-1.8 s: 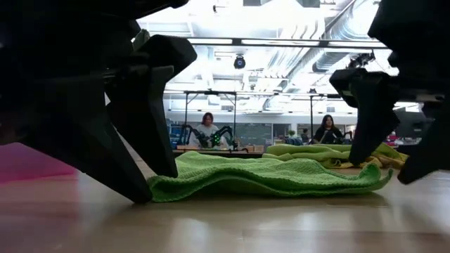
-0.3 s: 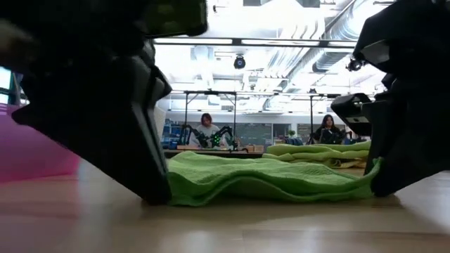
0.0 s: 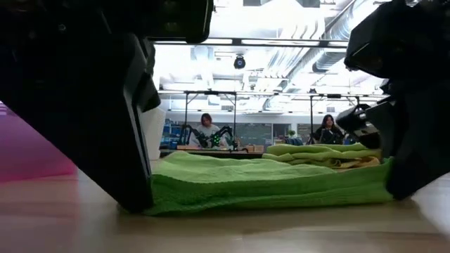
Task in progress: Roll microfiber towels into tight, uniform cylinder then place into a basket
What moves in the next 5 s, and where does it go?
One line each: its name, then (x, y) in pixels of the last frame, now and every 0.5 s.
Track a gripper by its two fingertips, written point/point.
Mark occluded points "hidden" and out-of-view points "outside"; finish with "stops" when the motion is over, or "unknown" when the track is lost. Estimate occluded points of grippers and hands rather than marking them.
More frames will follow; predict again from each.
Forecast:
green microfiber towel: (262, 181) (264, 183) (266, 167) (265, 169) (265, 171) (264, 172) (263, 171) (262, 171) (261, 172) (267, 171) (277, 170)
left gripper: (139, 210)/(148, 202) (136, 210)/(145, 202) (139, 141)/(147, 138) (147, 156)/(154, 152) (155, 170)/(161, 167) (163, 182)/(167, 179) (166, 182)/(171, 179) (166, 182)/(171, 179) (166, 182)/(171, 179) (172, 164)/(177, 161) (182, 140)/(188, 138)
right gripper: (396, 197)/(388, 186) (407, 189)/(398, 181) (407, 181)/(398, 173) (393, 180)/(385, 173) (378, 180)/(371, 173) (367, 167)/(360, 164) (369, 123)/(352, 129) (353, 148)/(337, 144) (337, 173)/(322, 159) (342, 185)/(330, 168) (355, 187)/(348, 173)

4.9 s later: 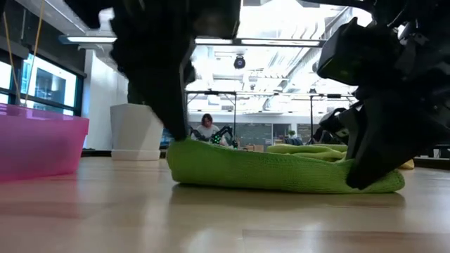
green microfiber towel: (277, 170) (277, 170) (277, 169) (277, 170) (277, 170) (277, 170) (280, 173) (281, 174) (287, 175) (290, 175) (293, 177)
left gripper: (179, 139)/(185, 137) (193, 145)/(202, 140) (207, 151)/(218, 143) (212, 157)/(224, 148) (215, 157)/(229, 149) (201, 157)/(220, 149) (200, 181)/(218, 169) (200, 186)/(215, 174) (211, 185)/(223, 176) (207, 187)/(215, 178) (209, 186)/(210, 177)
right gripper: (356, 187)/(349, 173) (353, 186)/(347, 174) (349, 184)/(346, 175) (348, 184)/(345, 176) (348, 184)/(345, 176) (347, 184)/(345, 176) (347, 184)/(345, 176) (346, 184)/(343, 176) (352, 185)/(348, 175) (389, 155)/(357, 154) (427, 114)/(368, 117)

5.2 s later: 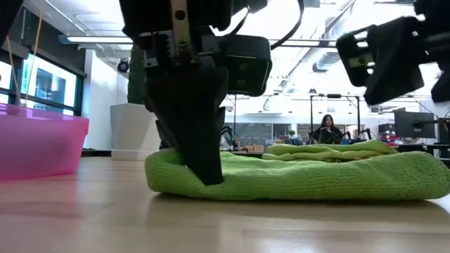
green microfiber towel: (295, 177) (297, 178) (298, 178) (312, 181) (334, 182) (338, 181) (342, 181) (344, 181) (348, 181) (353, 183) (348, 187)
left gripper: (214, 184)/(212, 176) (216, 178)/(213, 171) (219, 172)/(215, 166) (223, 169)/(218, 164) (243, 160)/(246, 155) (246, 156)/(269, 144) (246, 165)/(263, 151) (252, 176)/(265, 165) (264, 186)/(272, 176) (245, 197)/(247, 185) (253, 196)/(247, 187)
right gripper: (437, 100)/(372, 102) (418, 143)/(373, 135) (399, 185)/(374, 168) (435, 202)/(418, 183) (449, 198)/(449, 183) (449, 197)/(449, 184) (449, 198)/(449, 185) (449, 198)/(449, 185) (449, 193)/(449, 179) (449, 160)/(447, 144) (449, 127)/(449, 121)

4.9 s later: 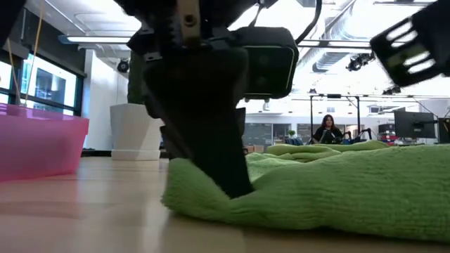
green microfiber towel: (345, 188) (362, 182) (362, 176) (361, 176) (361, 179) (364, 177) (367, 175) (372, 178) (373, 176) (371, 177) (367, 179)
left gripper: (243, 197)/(238, 188) (293, 188)/(283, 182) (304, 182)/(294, 178) (305, 180)/(296, 176) (304, 179)/(296, 176) (338, 145)/(334, 135) (359, 123)/(362, 107) (308, 175)/(320, 163) (314, 191)/(320, 178) (313, 193)/(314, 183) (309, 186)/(305, 181)
right gripper: (449, 126)/(449, 119) (449, 130)/(449, 126) (449, 149)/(441, 139) (449, 172)/(441, 158) (449, 193)/(436, 178) (449, 194)/(443, 180) (449, 191)/(449, 179) stops

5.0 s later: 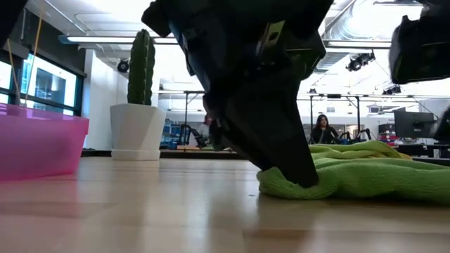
green microfiber towel: (367, 179) (331, 182) (346, 187) (353, 182) (350, 179) (347, 176) (348, 170) (330, 169) (323, 170) (333, 172) (314, 170)
left gripper: (309, 186)/(305, 181) (327, 193)/(278, 182) (346, 190)/(286, 183) (343, 131)/(323, 151) (272, 104)/(266, 118) (184, 87)/(184, 88) (154, 29)/(157, 19) (188, 113)/(199, 98) (224, 182)/(240, 162) (236, 183)/(243, 172) (241, 162)/(236, 159)
right gripper: (449, 190)/(449, 178) (415, 186)/(406, 175) (442, 186)/(439, 176) (449, 183)/(449, 174) (449, 179)/(446, 171) (449, 174)/(442, 167) (420, 158)/(414, 153) (393, 162)/(389, 157) (375, 172)/(373, 165) (378, 181)/(375, 172) (384, 179)/(378, 170)

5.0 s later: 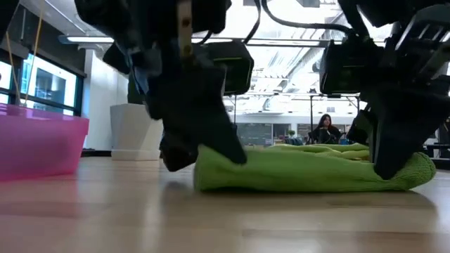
left gripper: (241, 162)/(236, 159) (233, 174)/(229, 169) (230, 176)/(226, 171) (231, 167)/(227, 163) (231, 163)/(226, 160) (231, 159)/(226, 156) (227, 142)/(222, 142) (221, 165)/(217, 162) (220, 174)/(216, 170) stops
right gripper: (384, 179)/(378, 170) (383, 179)/(377, 170) (434, 154)/(394, 159) (414, 113)/(366, 109) (415, 150)/(385, 138) (417, 188)/(404, 168) (440, 171)/(430, 159) (408, 176)/(399, 168) (407, 180)/(390, 165) (430, 114)/(403, 126) (449, 152)/(399, 147)

